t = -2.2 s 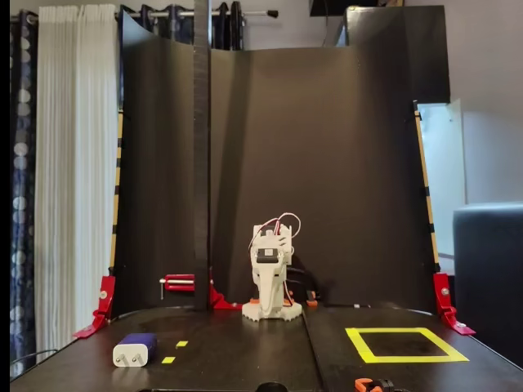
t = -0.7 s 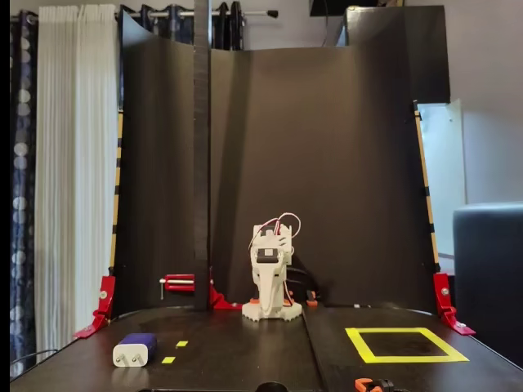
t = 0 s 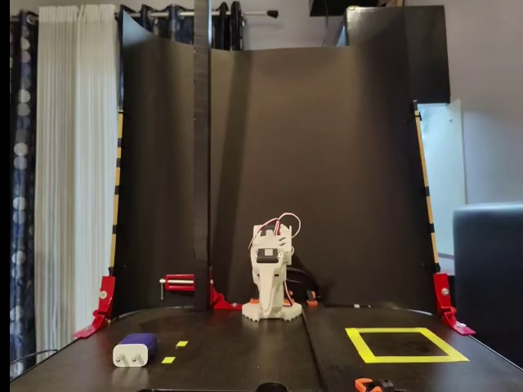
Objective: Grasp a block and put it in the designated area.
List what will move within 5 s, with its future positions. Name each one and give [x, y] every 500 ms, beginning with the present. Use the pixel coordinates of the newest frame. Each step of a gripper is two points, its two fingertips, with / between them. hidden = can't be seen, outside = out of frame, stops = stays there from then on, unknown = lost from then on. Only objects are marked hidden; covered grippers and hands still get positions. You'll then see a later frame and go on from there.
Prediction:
gripper: [268, 319]/[268, 319] [268, 319]/[268, 319] [268, 319]/[268, 319] [268, 319]/[268, 319] [258, 305]/[258, 305] [227, 278]/[227, 277] [183, 287]/[184, 286] [169, 296]/[171, 296] [137, 318]/[139, 318] [123, 326]/[126, 327] [135, 331]/[140, 331]

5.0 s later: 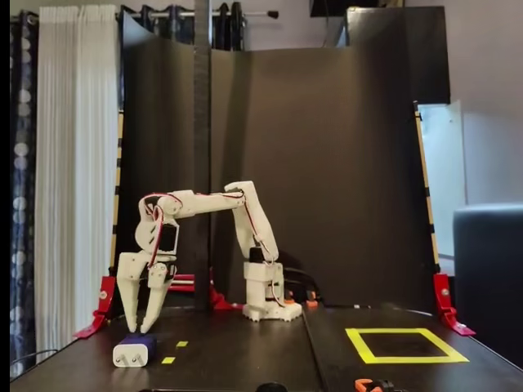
purple and white charger block: [135, 350] [135, 350] [134, 350] [134, 350] [140, 339] [162, 333] [228, 326] [309, 317] [369, 313] [399, 314] [402, 323]
gripper: [135, 331]/[140, 331] [125, 330]/[169, 338] [121, 346]/[164, 354] [121, 358]/[151, 363] [127, 351]/[156, 355] [148, 337]/[178, 342] [207, 338]/[241, 341] [295, 331]/[330, 332] [360, 323]/[392, 322] [386, 325]/[415, 324] [384, 331]/[412, 331]

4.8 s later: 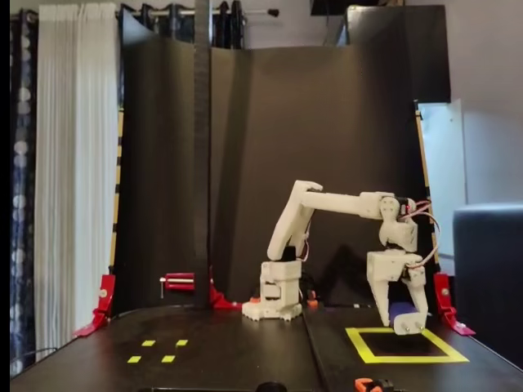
purple and white charger block: [405, 318] [396, 329] [393, 331] [390, 333] stops
gripper: [386, 329]/[415, 329] [379, 335]/[407, 337] [376, 341]/[403, 344] [373, 340]/[400, 343] [371, 337]/[407, 341] [379, 314]/[418, 314] [379, 309]/[382, 309] [373, 297]/[373, 297] [284, 284]/[284, 284] [218, 241]/[218, 241] [232, 209]/[232, 209]

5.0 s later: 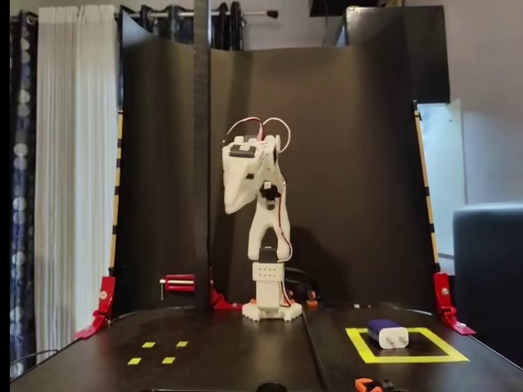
gripper: [232, 209]/[232, 209] [270, 221]/[270, 221] [280, 258]/[280, 258] [273, 300]/[273, 300] [271, 316]/[271, 316] stops

